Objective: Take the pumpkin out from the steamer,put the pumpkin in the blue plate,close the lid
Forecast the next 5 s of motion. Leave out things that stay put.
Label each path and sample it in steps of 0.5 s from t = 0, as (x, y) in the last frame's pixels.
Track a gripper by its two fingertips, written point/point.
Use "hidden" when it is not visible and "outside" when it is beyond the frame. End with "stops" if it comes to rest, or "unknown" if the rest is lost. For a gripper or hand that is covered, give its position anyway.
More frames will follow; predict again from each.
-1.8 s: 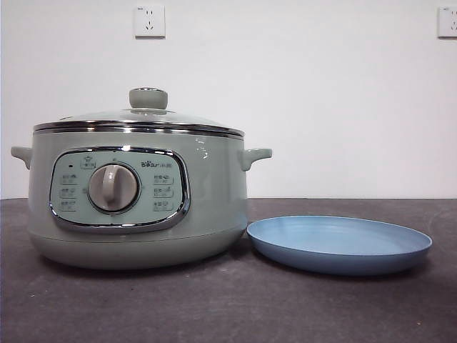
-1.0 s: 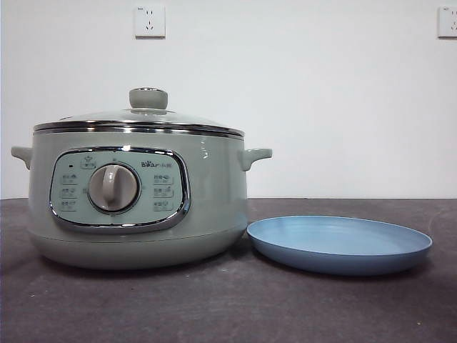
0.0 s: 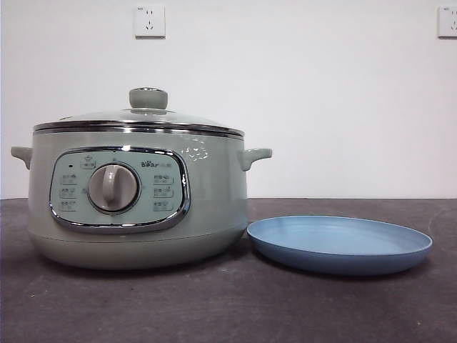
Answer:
glass lid with knob: (141, 118) (141, 118) (141, 118) (141, 118) (141, 118) (141, 118) (141, 118) (141, 118) (136, 95) hidden hidden
left gripper: outside outside outside outside (124, 58)/(164, 41) (132, 82)/(172, 71) (138, 102)/(178, 94) (139, 105)/(172, 101) (133, 76)/(163, 74) outside outside
right gripper: outside outside outside outside outside outside outside outside outside (328, 0)/(366, 8) (252, 0)/(302, 36)

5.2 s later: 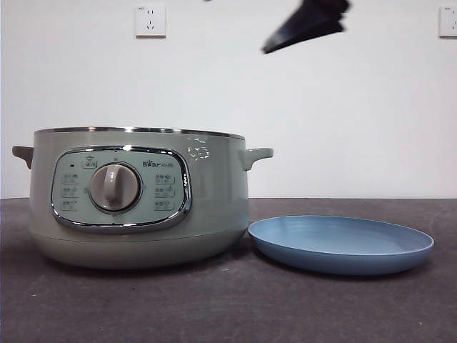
glass lid with knob: hidden hidden hidden hidden hidden hidden hidden (86, 19) (125, 77) (142, 111) (142, 117)
orange pumpkin: hidden hidden hidden (208, 62) (390, 61) (353, 188) (343, 222) (343, 226) stops
left gripper: outside outside outside outside outside outside outside outside (136, 77)/(166, 74) (140, 98)/(169, 95) (139, 105)/(169, 103)
right gripper: (206, 1)/(264, 52) (124, 100)/(184, 114) (123, 192)/(182, 194) (175, 66)/(238, 64) (348, 70)/(427, 54) (316, 194)/(386, 181) (308, 231)/(377, 222) (329, 175)/(398, 175) (331, 36)/(399, 51) (337, 0)/(403, 9) (339, 0)/(406, 6)

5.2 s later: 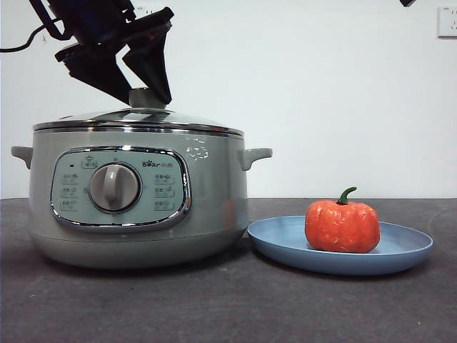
left gripper: (139, 106)/(169, 104) (99, 20)/(124, 8) outside outside outside outside outside outside outside outside outside

